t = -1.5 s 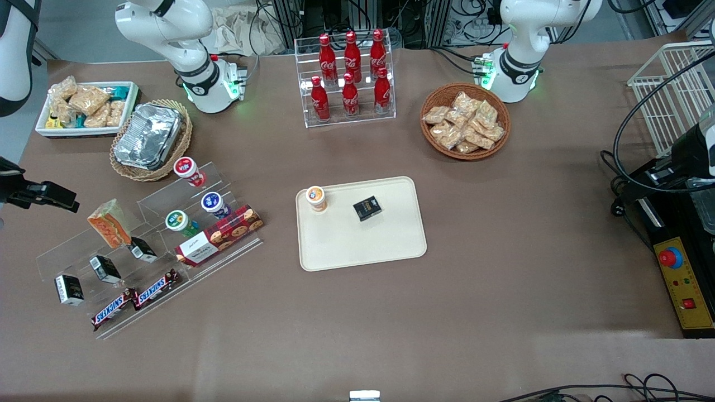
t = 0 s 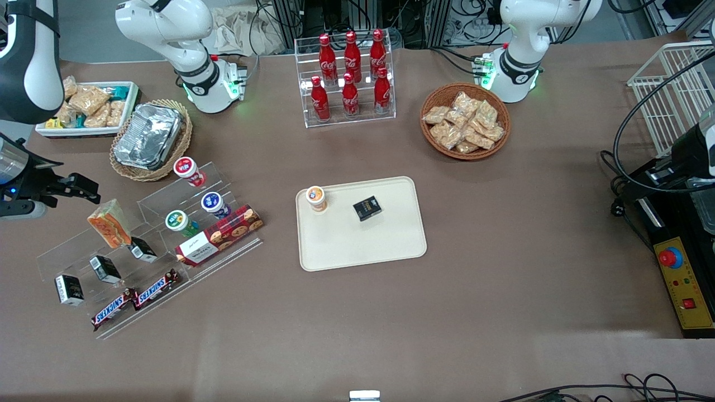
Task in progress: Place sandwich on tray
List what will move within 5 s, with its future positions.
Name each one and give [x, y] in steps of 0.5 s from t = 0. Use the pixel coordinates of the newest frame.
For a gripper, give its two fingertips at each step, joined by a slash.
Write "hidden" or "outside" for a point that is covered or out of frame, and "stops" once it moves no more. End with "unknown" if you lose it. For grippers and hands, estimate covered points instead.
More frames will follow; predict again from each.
triangular sandwich: [109, 223] [109, 223] [109, 223] [109, 223] [109, 223] [109, 223] [112, 223] [115, 222] [124, 217] [160, 216] [225, 214]
gripper: [58, 204]/[98, 201] [65, 210]/[102, 205] [71, 216]/[108, 211] [82, 215]/[118, 208] [90, 219]/[125, 210] [92, 222]/[125, 212] [106, 222]/[121, 217] [110, 220]/[124, 215] [117, 214]/[125, 209] [152, 215]/[159, 210] [211, 215]/[216, 208]

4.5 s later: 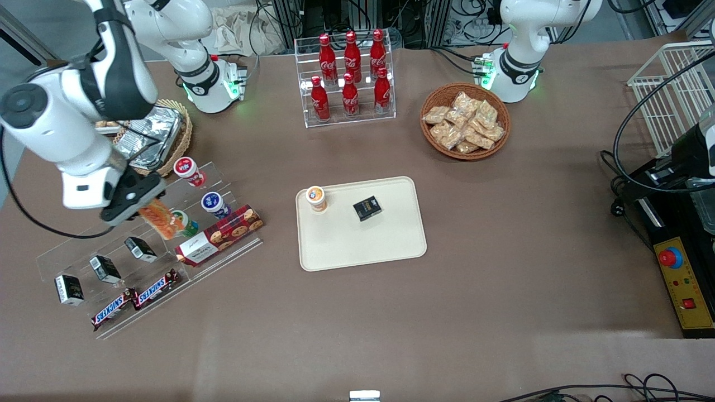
triangular sandwich: [160, 216] [226, 214] [292, 222] [342, 224] [355, 236] [356, 245] stops
gripper: [152, 215]/[159, 210] [211, 215]/[216, 208] [289, 220]/[291, 213] [346, 224]/[346, 217] [353, 239]/[354, 232] [355, 245]/[356, 239] [360, 245]/[361, 239] [361, 255]/[361, 235] [336, 269]/[345, 240] [270, 252]/[292, 222] [147, 240]/[189, 220]

